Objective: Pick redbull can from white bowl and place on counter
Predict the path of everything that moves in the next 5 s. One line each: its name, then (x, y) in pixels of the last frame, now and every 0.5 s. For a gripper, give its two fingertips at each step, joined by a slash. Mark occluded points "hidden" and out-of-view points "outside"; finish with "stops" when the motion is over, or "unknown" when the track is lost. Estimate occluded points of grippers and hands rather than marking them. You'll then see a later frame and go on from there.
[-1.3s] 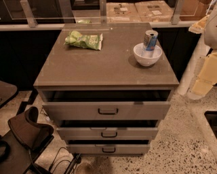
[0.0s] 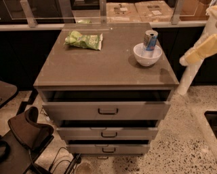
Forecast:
robot gripper with yellow fingers: (182, 62)/(208, 11) (175, 57)/(202, 12) (168, 51)/(197, 12) (160, 48)/(189, 15) (150, 48)/(179, 22) (143, 48)/(170, 27) (139, 49)/(164, 30) (139, 43)/(156, 31) (139, 40)/(149, 33) (139, 40)/(148, 33) (139, 36)/(148, 29)

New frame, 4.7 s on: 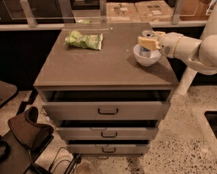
Red Bull can: (146, 45) (147, 41) (145, 37) (141, 33) (137, 29) (124, 36) (108, 44) (100, 47) (92, 51) (90, 52) (88, 54)
robot gripper with yellow fingers: (139, 40)/(147, 33) (139, 34)/(148, 27) (137, 29)/(146, 22) (132, 25)/(141, 17) (127, 20)/(137, 12) (114, 28)/(124, 19) (98, 36)/(108, 28) (90, 41)/(100, 32) (82, 45)/(91, 36) (79, 46)/(88, 38) (79, 48)/(87, 41)

